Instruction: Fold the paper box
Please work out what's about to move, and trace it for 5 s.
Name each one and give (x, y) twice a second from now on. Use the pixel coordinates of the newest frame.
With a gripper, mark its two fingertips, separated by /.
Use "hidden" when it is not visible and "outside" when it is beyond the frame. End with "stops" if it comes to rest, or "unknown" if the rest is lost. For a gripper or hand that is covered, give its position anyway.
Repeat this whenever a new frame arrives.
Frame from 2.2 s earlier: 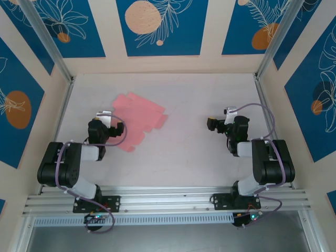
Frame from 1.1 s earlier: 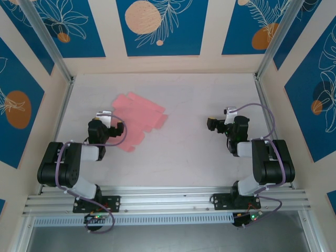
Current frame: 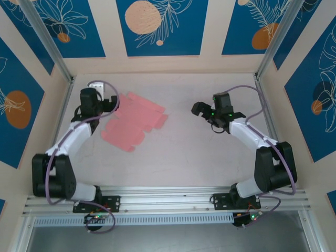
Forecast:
pink paper box: (134, 121) (134, 121) (134, 121) (140, 117) (154, 110) (159, 112) (158, 114) (160, 117) (168, 119) (174, 122) (179, 128)
robot's left gripper: (95, 98)/(115, 97) (109, 101)/(125, 102) (106, 104)/(122, 103) (107, 100)/(123, 99) (122, 87)/(134, 91) (141, 75)/(147, 87) (147, 79)/(150, 92) (151, 89)/(151, 91) (161, 98)/(161, 98) (170, 100)/(170, 100) (175, 107)/(175, 107)
robot's right gripper: (195, 109)/(210, 117) (164, 120)/(176, 127) (155, 118)/(163, 123) (161, 115)/(162, 115) (177, 99)/(177, 99) (180, 101)/(180, 101) (177, 103)/(177, 103) (179, 103)/(179, 103) (185, 106)/(192, 104) (205, 103)/(218, 106) (196, 112)/(208, 118)

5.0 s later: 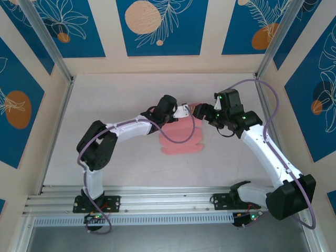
robot's left gripper: (175, 107)/(175, 107) (175, 107)/(175, 107) (176, 105)/(176, 105) (177, 105)/(177, 105) (176, 105)/(177, 109) (170, 105)/(171, 112) (168, 109)/(168, 109) stops
robot's right gripper: (196, 112)/(208, 118) (191, 102)/(203, 108) (190, 98)/(200, 104) (184, 101)/(191, 105) (185, 106)/(187, 107) (186, 106)/(187, 107) (185, 105)/(188, 107) (204, 108)/(209, 112) (202, 121)/(207, 126) (196, 117)/(200, 121) (193, 114)/(197, 117)

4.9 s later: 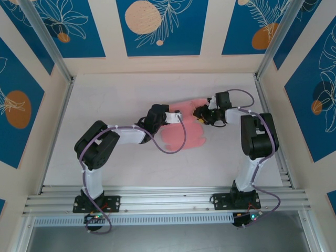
robot's right gripper: (193, 114)/(197, 118) (185, 115)/(189, 118) (191, 116)/(194, 119) (210, 105)/(214, 109) (203, 102)/(206, 105) (197, 109)/(200, 113) (192, 109)/(195, 112) (190, 114)/(194, 117) stops

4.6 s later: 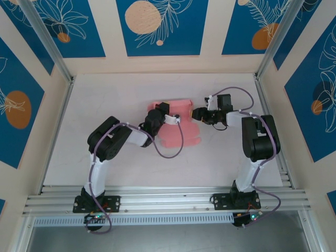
pink paper box: (175, 123) (175, 123) (176, 122) (176, 122) (176, 122) (175, 121) (172, 119) (170, 120) (168, 124) stops
robot's left gripper: (168, 103)/(168, 103) (168, 104)/(168, 104) (168, 104)/(168, 104) (168, 104)/(168, 104) (168, 104)/(168, 104) (167, 104)/(167, 104) (165, 100)/(166, 107) (142, 83)/(160, 94) (145, 103)/(160, 103) (149, 105)/(162, 105) (157, 110)/(167, 109)
robot's right gripper: (191, 115)/(196, 117) (189, 112)/(195, 114) (187, 112)/(193, 113) (187, 112)/(192, 113) (187, 111)/(194, 112) (184, 111)/(190, 111) (186, 110)/(189, 111) (186, 112)/(188, 112) (183, 115)/(185, 115) (183, 116)/(185, 116) (181, 116)/(183, 116)

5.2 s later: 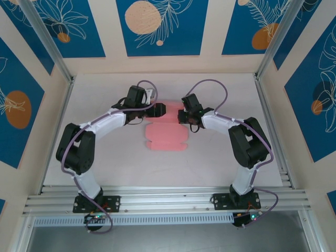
robot's left gripper: (154, 110)/(165, 110) (140, 118)/(153, 117) (144, 123)/(157, 121) (151, 117)/(163, 116) (152, 117)/(164, 117) (124, 103)/(139, 101) (117, 109)/(126, 105) (137, 110)/(143, 108) (141, 113)/(147, 112) (141, 118)/(147, 117) (142, 118)/(147, 117)

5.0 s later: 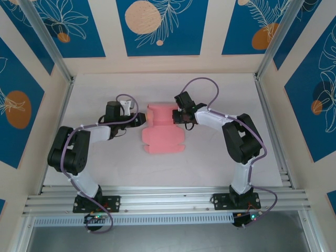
pink paper box: (163, 129) (163, 128) (162, 128) (159, 128) (155, 128) (156, 128) (158, 128) (159, 129) (160, 127) (166, 139) (169, 143)
robot's left gripper: (142, 118)/(147, 117) (147, 117)/(152, 117) (147, 116)/(152, 117) (146, 116)/(150, 117) (145, 112)/(146, 112) (142, 112)/(143, 112) (141, 118)/(142, 118) (140, 119)/(141, 119) (136, 118)/(147, 115) (129, 111)/(144, 106) (133, 114)/(146, 112)
robot's right gripper: (176, 118)/(178, 118) (176, 118)/(178, 118) (175, 118)/(177, 118) (174, 119)/(176, 119) (173, 119)/(174, 119) (172, 118)/(173, 118) (171, 116)/(173, 116) (170, 114)/(172, 114) (172, 115)/(174, 115) (175, 123)/(176, 122) (177, 130)/(178, 129)

